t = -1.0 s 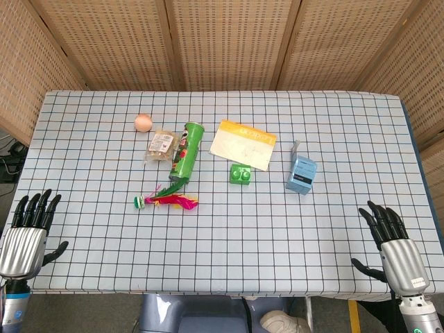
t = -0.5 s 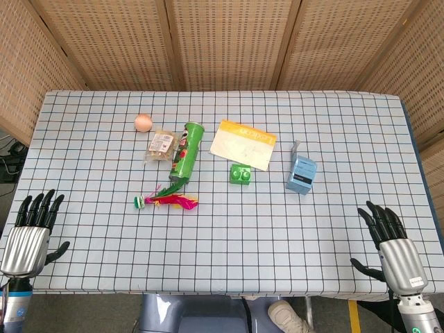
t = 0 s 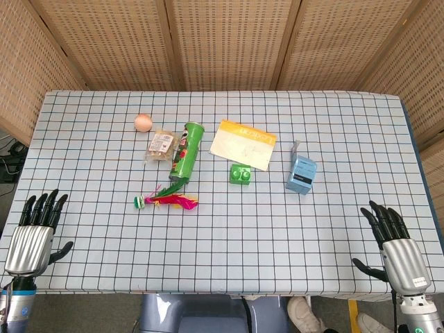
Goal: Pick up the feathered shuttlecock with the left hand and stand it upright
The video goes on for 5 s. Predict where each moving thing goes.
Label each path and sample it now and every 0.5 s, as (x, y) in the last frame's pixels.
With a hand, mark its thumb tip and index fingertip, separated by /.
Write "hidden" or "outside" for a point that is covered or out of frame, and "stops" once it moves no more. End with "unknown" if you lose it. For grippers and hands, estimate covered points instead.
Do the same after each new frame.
feathered shuttlecock: (166, 200) (166, 200) (166, 200) (166, 200) (166, 200) (166, 200) (166, 200) (165, 202) (162, 200) (166, 194) (151, 191)
left robot hand: (72, 243)/(67, 195) (98, 212)/(100, 187) (136, 204)/(139, 184) (154, 203)/(158, 185) (164, 202)/(169, 187) (169, 200)/(173, 191) (170, 199)/(173, 193) (169, 198)/(173, 192) (166, 196)/(171, 189) (158, 190)/(161, 183) (143, 188)/(145, 182)
right robot hand: (352, 259)/(361, 208) (354, 259)/(364, 207) (353, 259)/(362, 208) (354, 258)/(365, 206) stops

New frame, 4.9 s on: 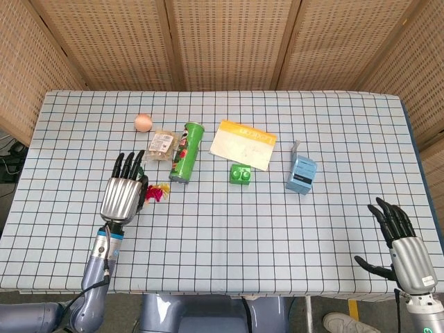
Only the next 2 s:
feathered shuttlecock: (153, 190) (146, 195) (139, 207) (142, 203) (138, 203)
left robot hand: (144, 187)/(146, 181) (136, 193)/(137, 187) (134, 197)/(136, 191) (134, 198)/(136, 191) (128, 212)/(129, 165)

